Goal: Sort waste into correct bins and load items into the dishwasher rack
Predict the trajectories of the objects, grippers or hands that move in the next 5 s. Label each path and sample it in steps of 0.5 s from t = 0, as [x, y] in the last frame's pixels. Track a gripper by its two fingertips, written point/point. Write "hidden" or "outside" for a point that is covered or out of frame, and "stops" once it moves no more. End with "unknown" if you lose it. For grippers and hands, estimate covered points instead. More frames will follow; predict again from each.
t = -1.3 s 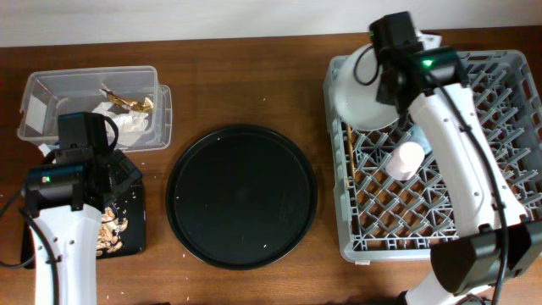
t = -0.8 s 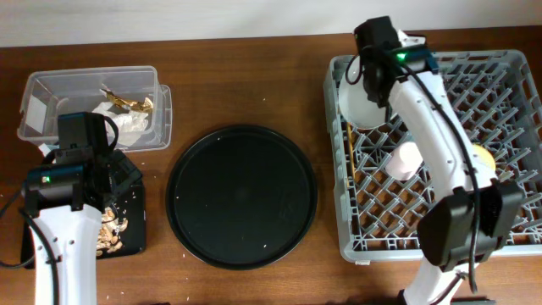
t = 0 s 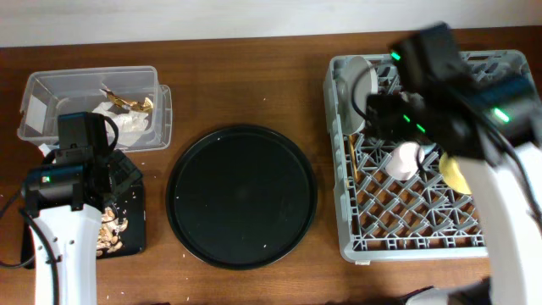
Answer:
robot's left gripper: [81, 209]/[122, 175] [81, 209]/[122, 175] [81, 209]/[122, 175] [81, 209]/[122, 175] [81, 209]/[122, 175] [81, 209]/[122, 175] [81, 209]/[122, 175] [81, 209]/[122, 175] [81, 209]/[122, 175] [81, 215]/[124, 182] [86, 223]/[127, 189]
robot's right gripper: [375, 123]/[433, 125] [387, 214]/[441, 215] [373, 193]/[423, 193] [384, 201]/[430, 200] [366, 190]/[405, 184] [378, 185]/[420, 181] [387, 183]/[433, 182] stops

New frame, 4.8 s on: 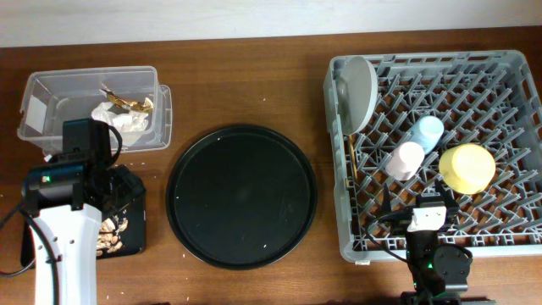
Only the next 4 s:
robot's left gripper: [83, 226]/[127, 193] [122, 192]/[163, 175] [139, 198]/[180, 191] [144, 193]/[189, 194] [138, 194]/[184, 193] stops

